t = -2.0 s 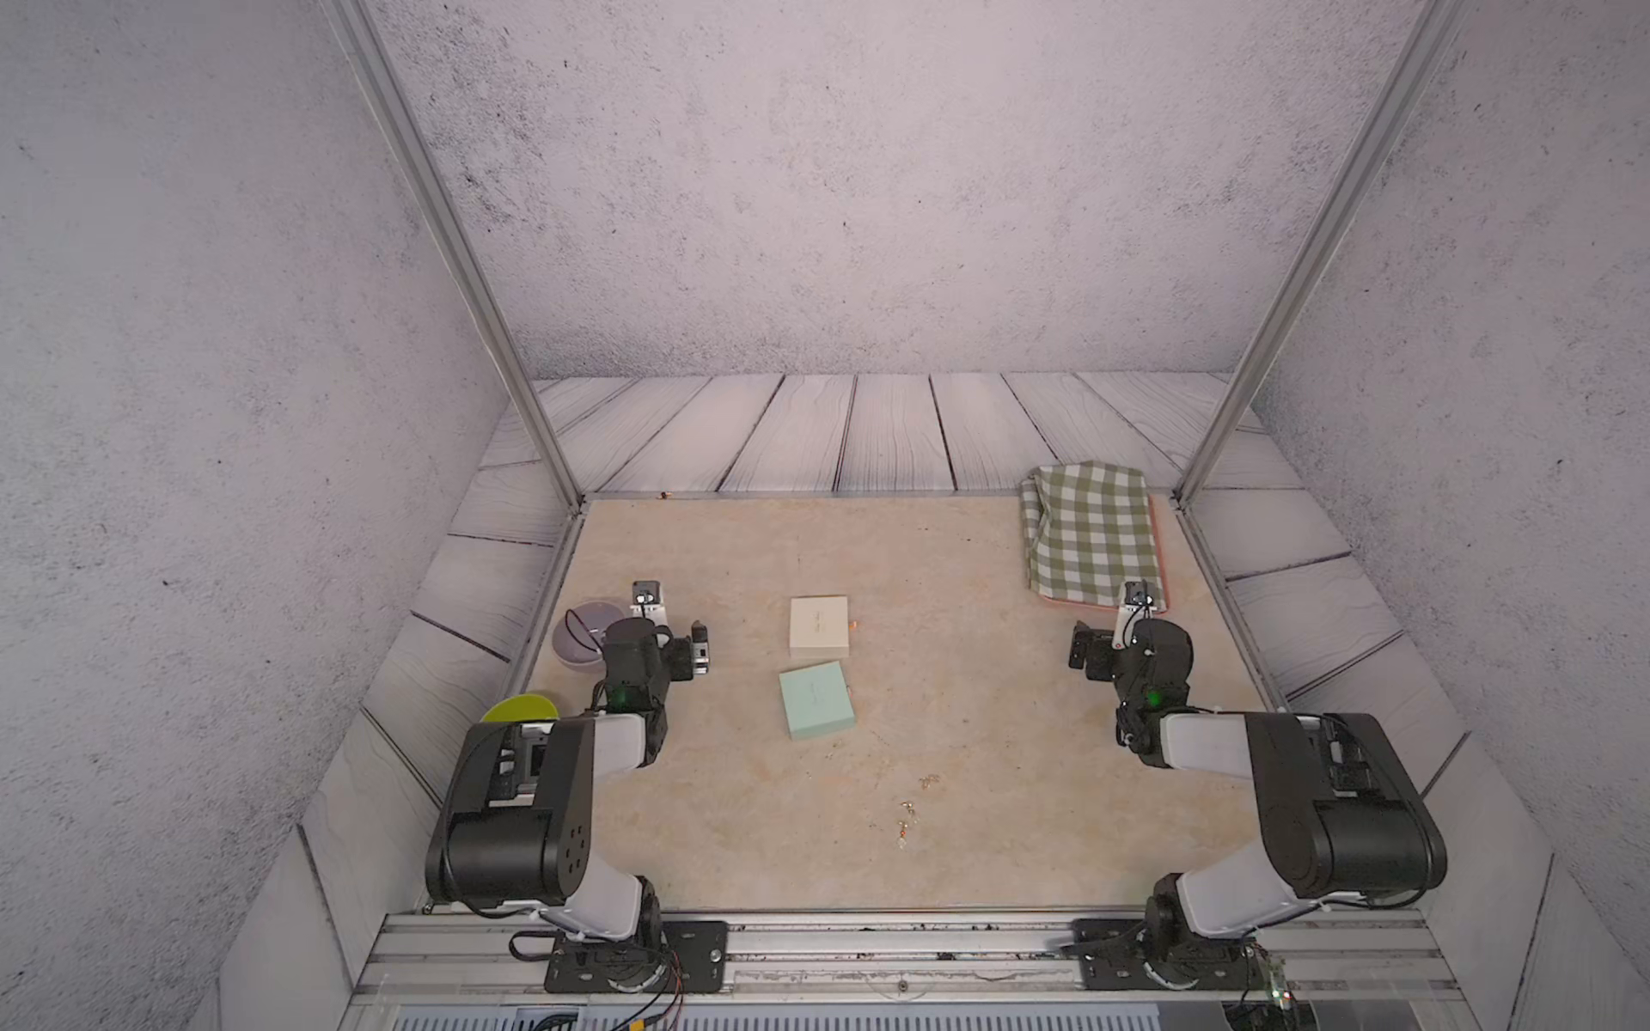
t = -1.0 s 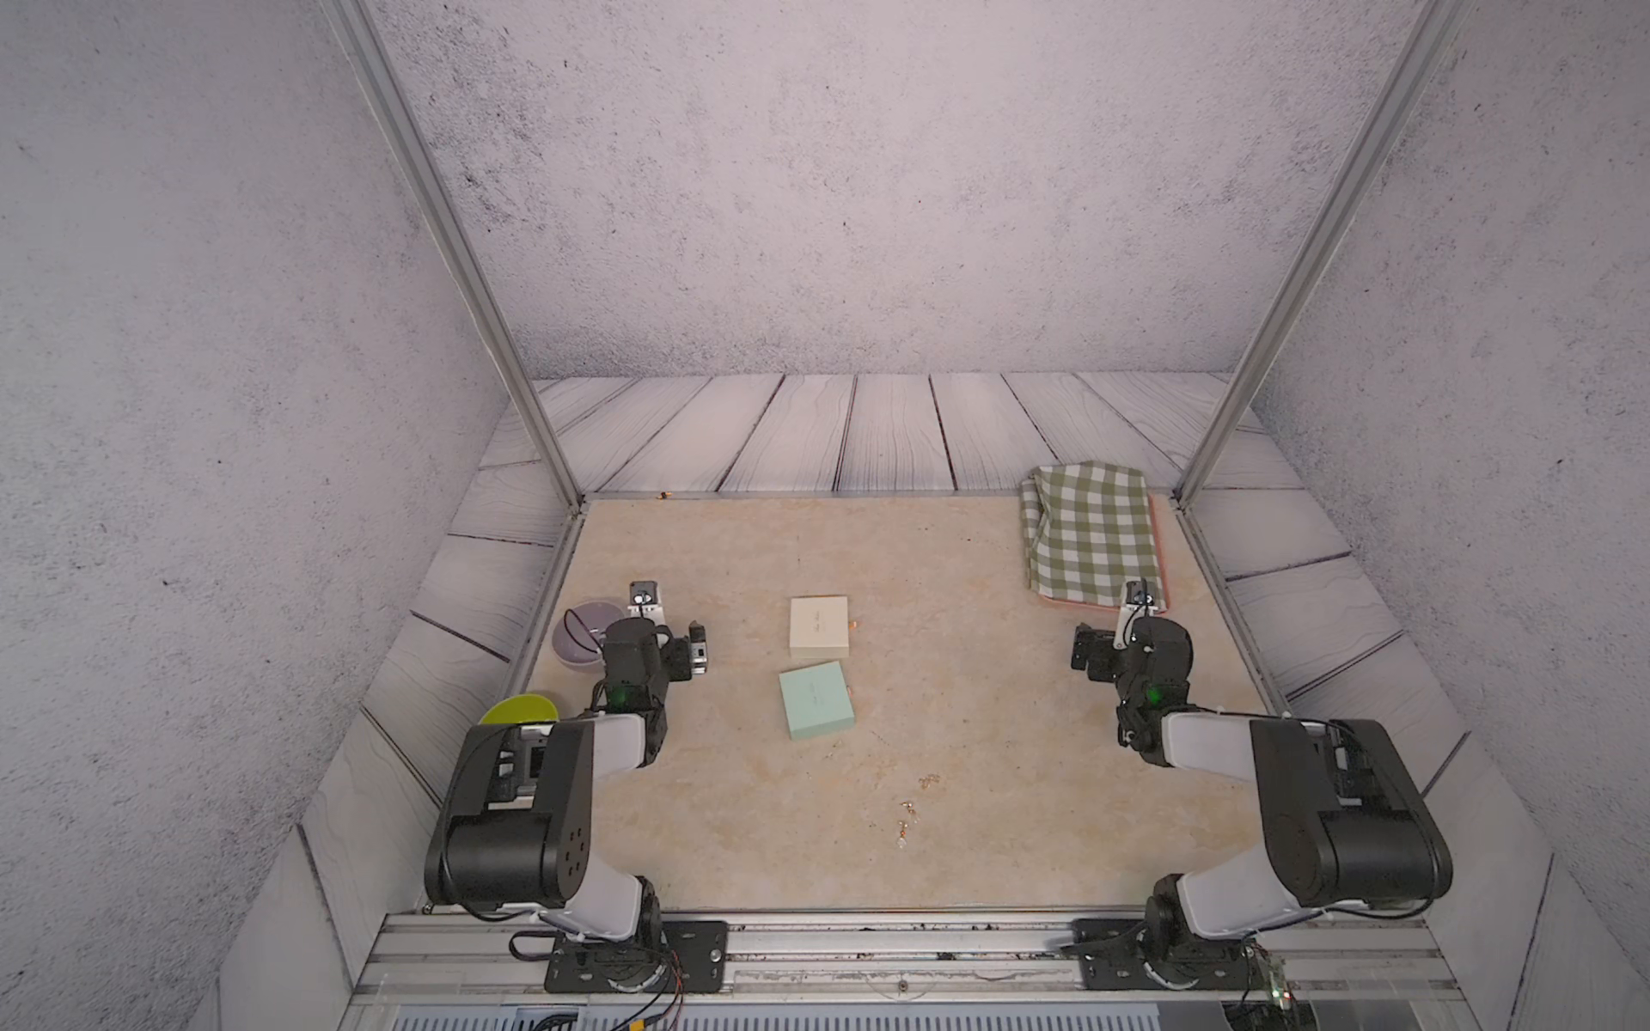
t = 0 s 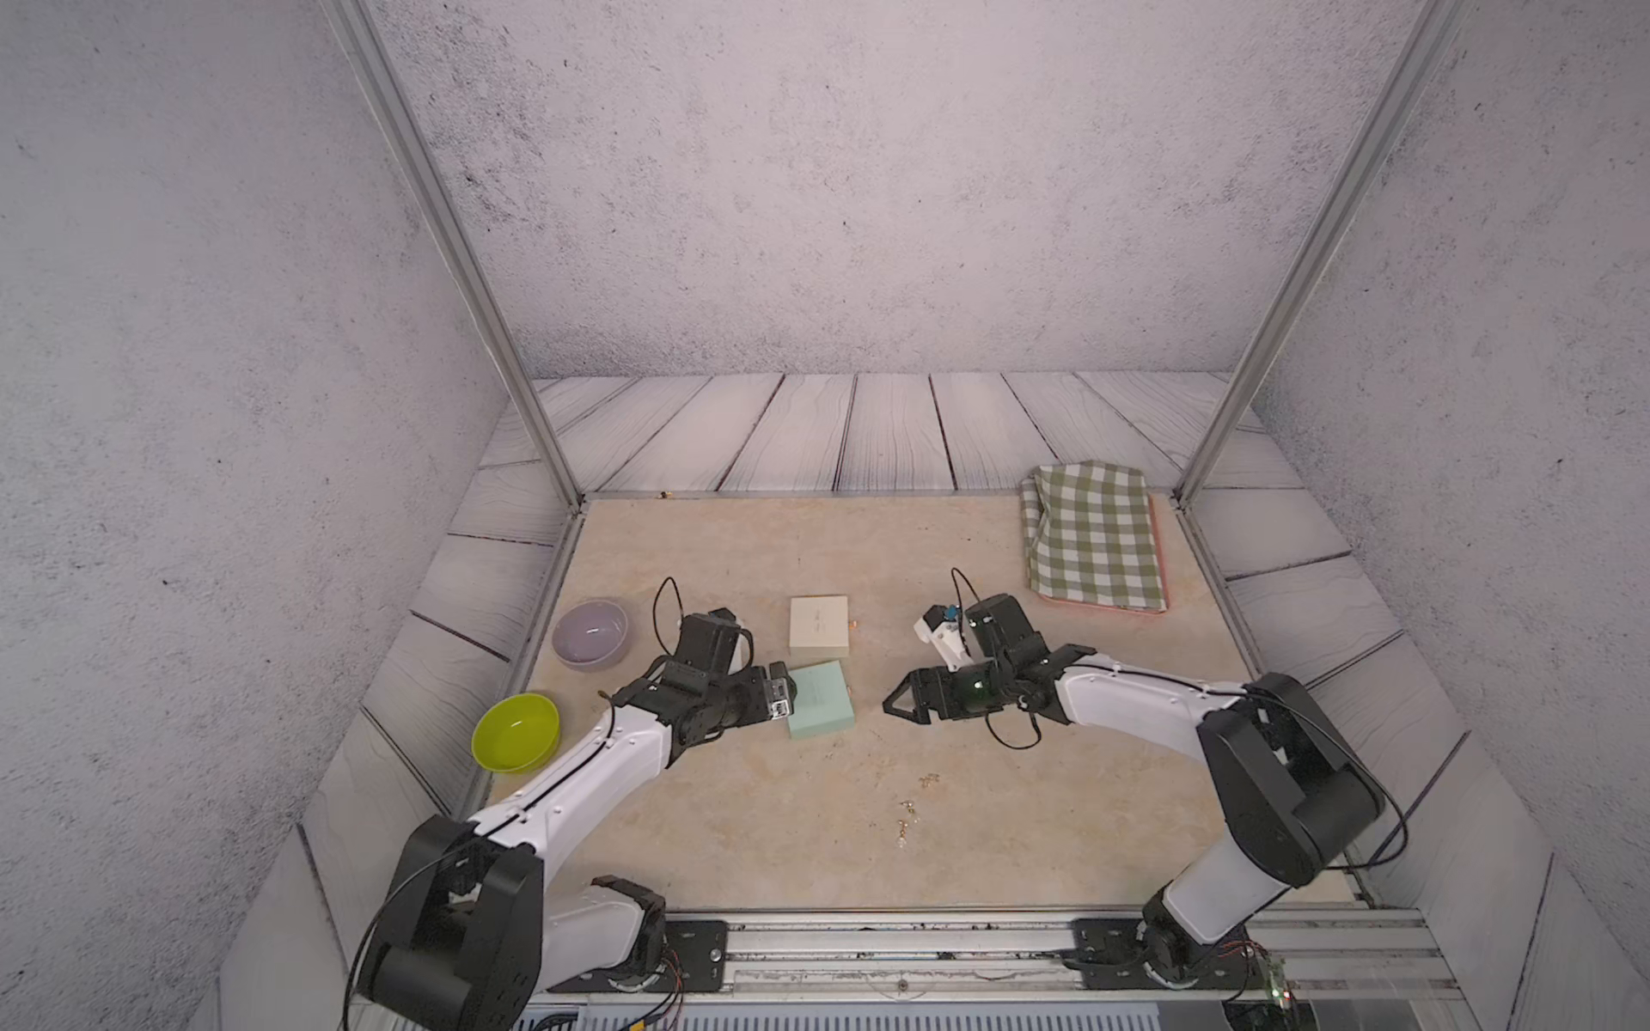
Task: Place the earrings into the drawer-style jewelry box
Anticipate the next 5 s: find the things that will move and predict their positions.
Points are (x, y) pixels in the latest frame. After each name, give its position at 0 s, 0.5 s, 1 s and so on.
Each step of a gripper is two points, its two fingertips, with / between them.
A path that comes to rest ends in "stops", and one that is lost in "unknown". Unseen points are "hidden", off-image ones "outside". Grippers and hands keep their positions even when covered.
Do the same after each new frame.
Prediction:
robot's left gripper: (737, 703)/(794, 689) (762, 684)/(816, 673) (765, 690)/(820, 683) (766, 689)/(820, 682) (772, 688)/(822, 685) (773, 699)/(824, 703) (775, 703)/(826, 709) (791, 704)/(845, 723) (785, 690)/(840, 707) (771, 696)/(826, 702) (772, 700)/(826, 701)
robot's right gripper: (886, 706)/(923, 703) (840, 731)/(867, 724) (827, 727)/(852, 716) (821, 759)/(844, 741) (871, 734)/(882, 711) (843, 725)/(852, 703) (843, 717)/(845, 713) (850, 716)/(850, 714) (861, 718)/(862, 717) (865, 720)/(866, 720) (884, 722)/(884, 721)

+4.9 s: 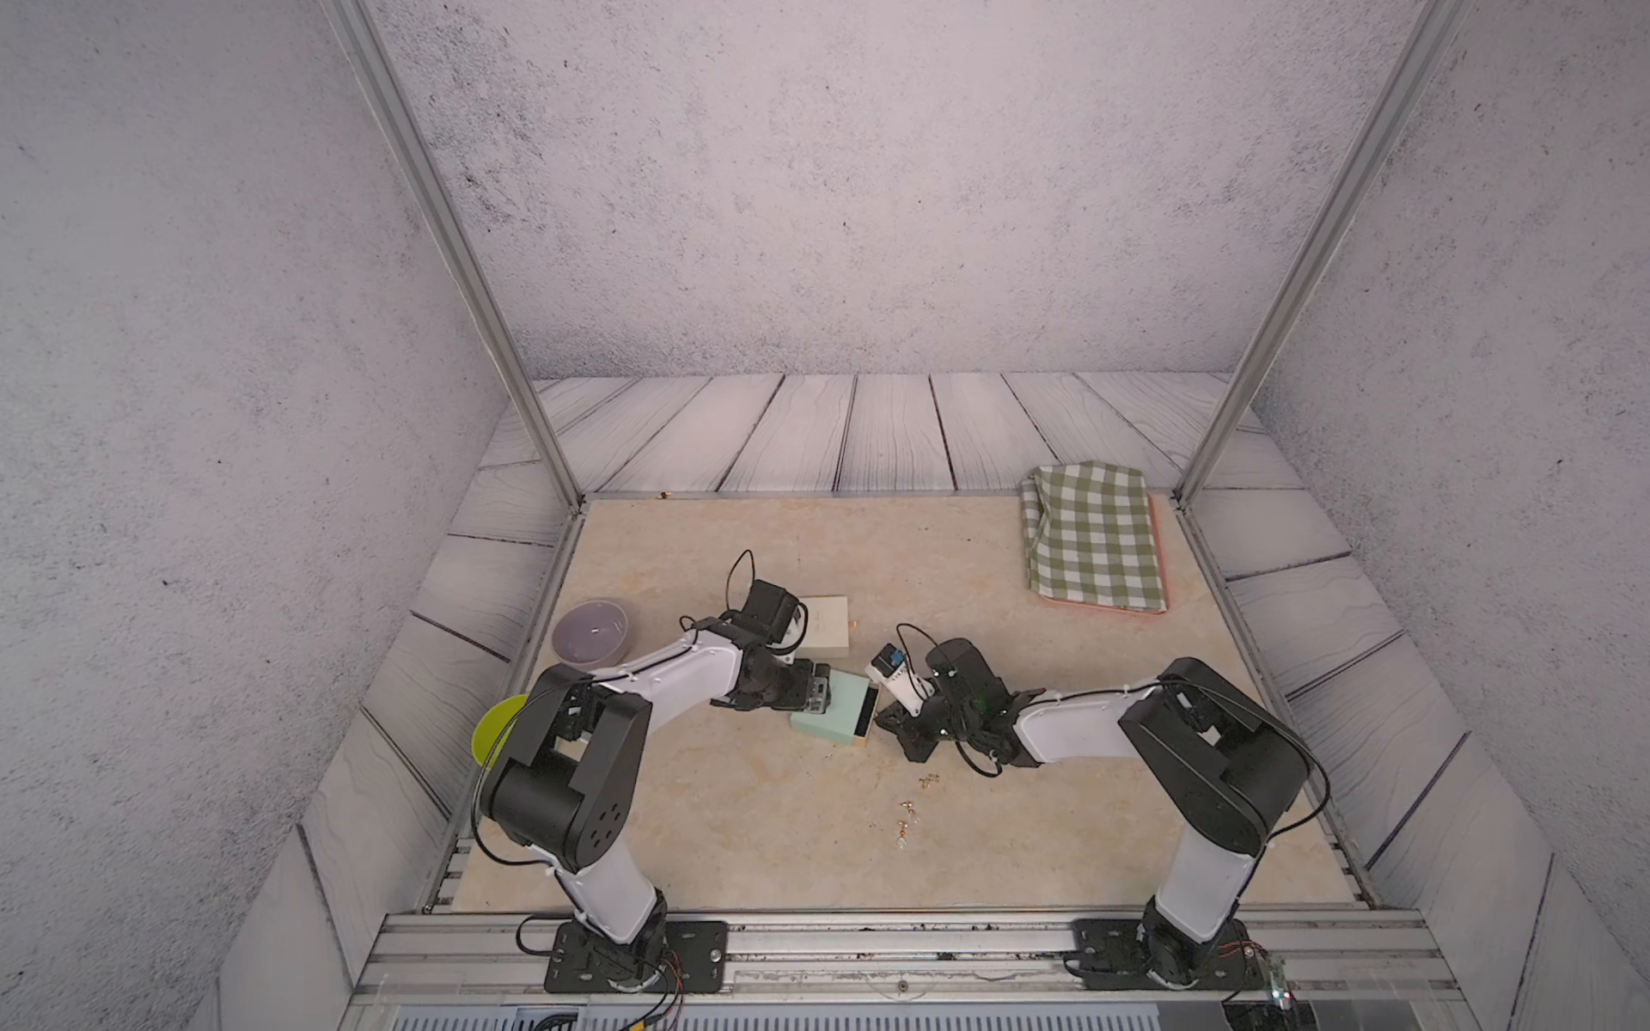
black-lined jewelry box drawer: (846, 709) (865, 714) (874, 717) (876, 717) (876, 717) (875, 717) (877, 714) stops
robot's left gripper: (772, 699)/(826, 701) (772, 699)/(826, 701) (772, 699)/(826, 701) (772, 699)/(826, 701) (773, 700)/(827, 701) (770, 701)/(826, 699) (793, 712)/(845, 706) (802, 731)/(852, 722) (794, 724)/(849, 722) (822, 744)/(870, 775) (842, 755)/(884, 788)
robot's right gripper: (878, 721)/(878, 720) (902, 727)/(902, 726) (907, 728)/(908, 727) (910, 729)/(911, 728) (902, 742)/(922, 720) (916, 722)/(943, 703) (907, 708)/(938, 706) (901, 705)/(930, 704) (923, 718)/(953, 711) (959, 754)/(991, 745) (958, 767)/(985, 761)

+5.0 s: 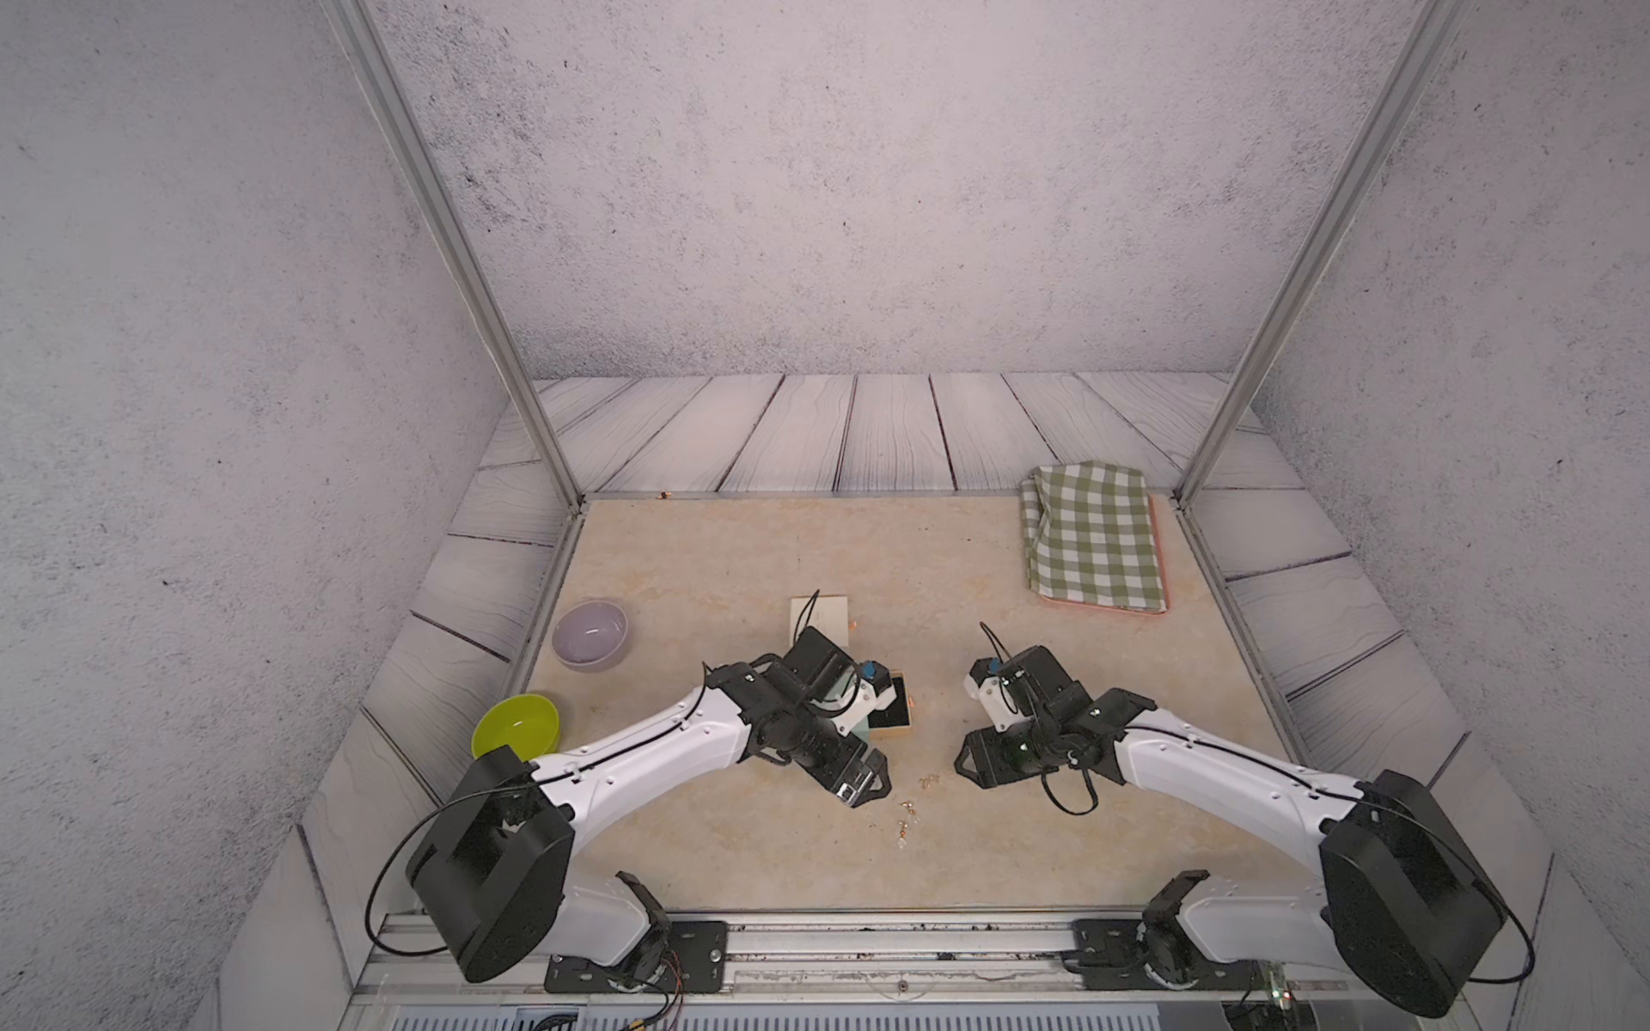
small earring: (923, 784) (923, 784) hidden hidden hidden hidden hidden hidden hidden (884, 652) (876, 638)
robot's left gripper: (847, 758)/(888, 792) (900, 752)/(923, 772) (912, 761)/(931, 785) (916, 768)/(930, 786) (923, 778)/(929, 785) (923, 779)/(928, 785) (925, 783)/(926, 783) (929, 764)/(929, 764) (887, 672)/(887, 673) (884, 650)/(885, 650) (866, 632)/(867, 632)
robot's right gripper: (958, 767)/(987, 760) (998, 742)/(1029, 745) (996, 732)/(1028, 737) (990, 728)/(1037, 737) (991, 728)/(1039, 737) (991, 729)/(1039, 738) (992, 728)/(1039, 738) (995, 702)/(1032, 704) (953, 643)/(973, 616) (911, 677)/(916, 637) (897, 669)/(904, 639)

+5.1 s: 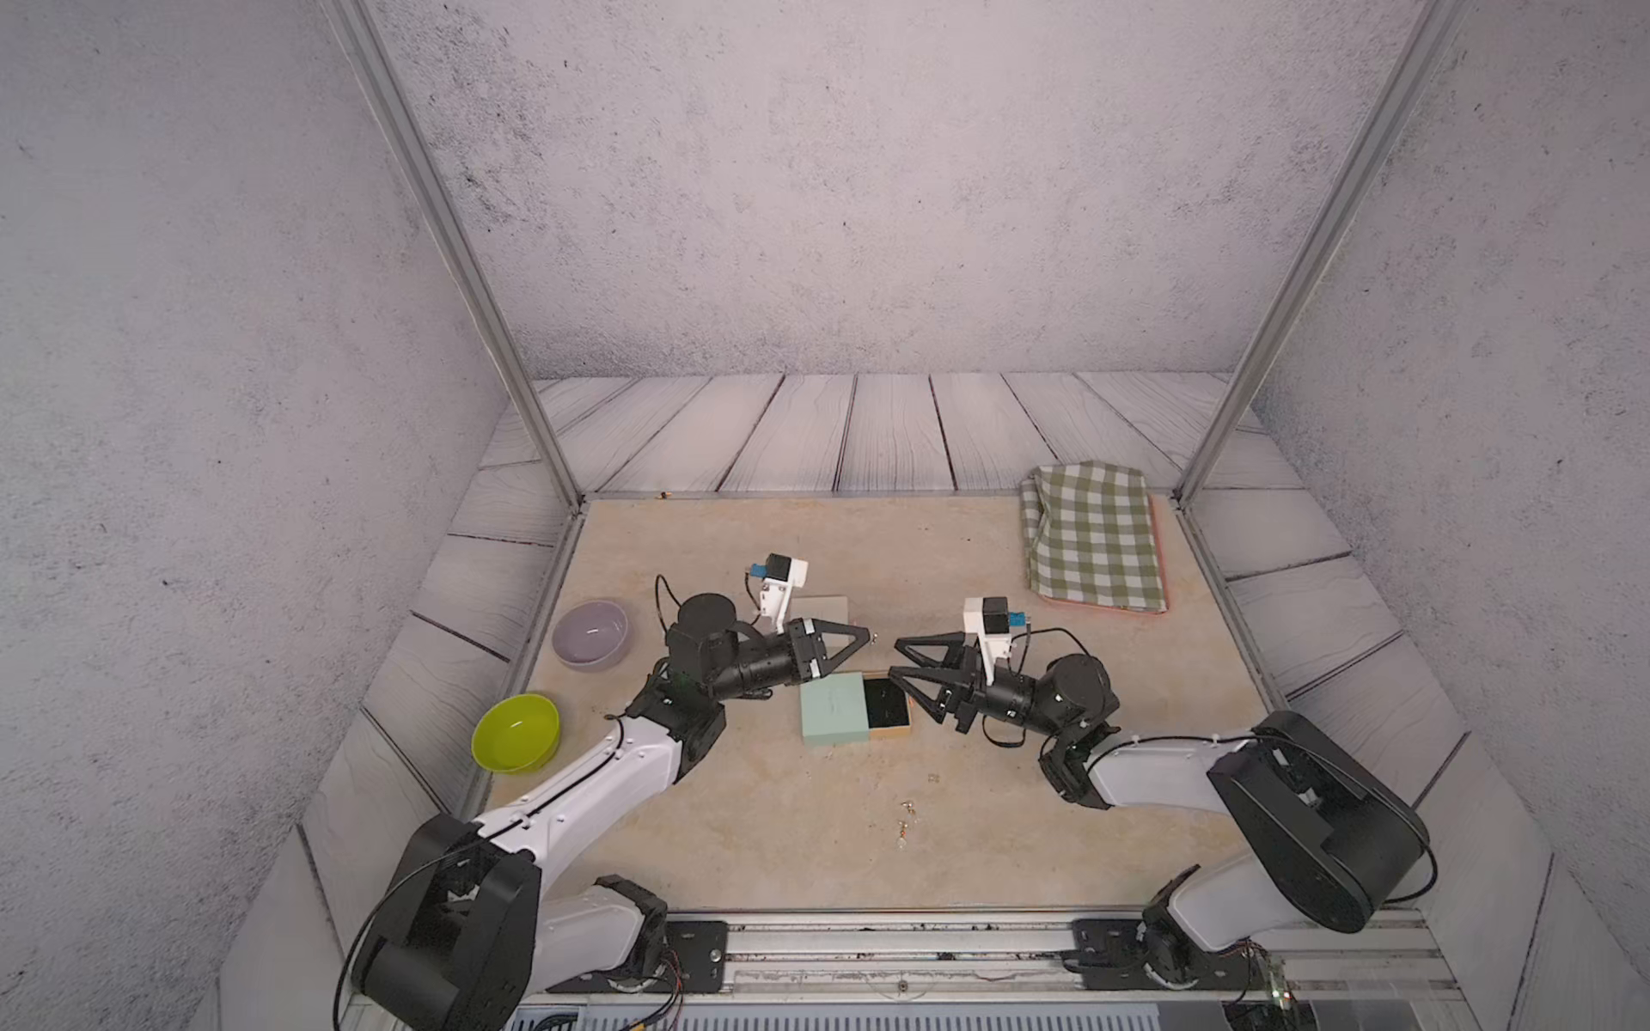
small earring: (874, 634) (874, 639) (874, 639) (880, 641) (887, 643) (890, 652) (891, 665) (892, 678) (890, 685) stops
robot's left gripper: (866, 632)/(866, 631) (869, 636)/(869, 636) (870, 638)/(870, 638) (871, 639)/(872, 639) (859, 645)/(879, 637) (805, 652)/(844, 640) (765, 676)/(813, 663) (764, 683)/(815, 664) (773, 679)/(822, 661) stops
robot's right gripper: (892, 669)/(898, 643) (877, 651)/(883, 632) (874, 648)/(878, 636) (874, 648)/(877, 639) (879, 645)/(881, 639) (901, 631)/(908, 629) (906, 672)/(916, 671) (881, 674)/(890, 674) (882, 685)/(891, 685) stops

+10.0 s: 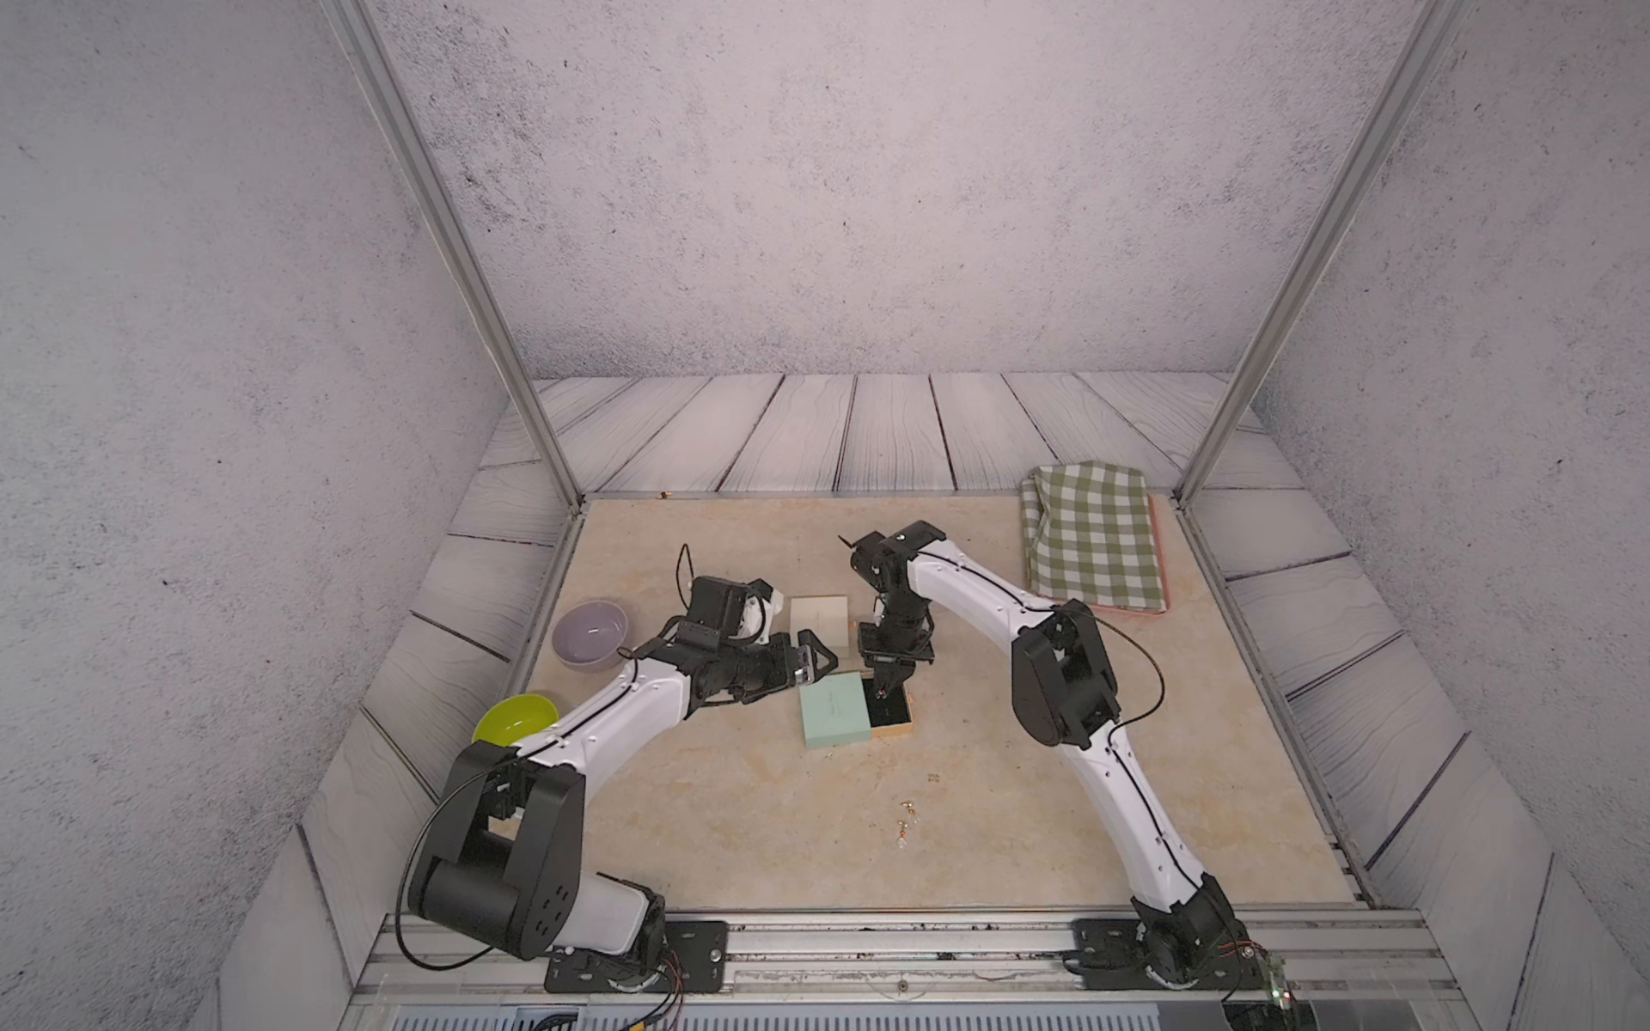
robot's right gripper: (876, 692)/(884, 693) (878, 692)/(886, 692) (867, 690)/(899, 693) (864, 688)/(902, 691) (860, 688)/(907, 691) (848, 660)/(910, 666) (911, 616)/(975, 609) (888, 675)/(939, 669) (891, 683)/(939, 680) (882, 686)/(926, 684) (877, 681)/(918, 681)

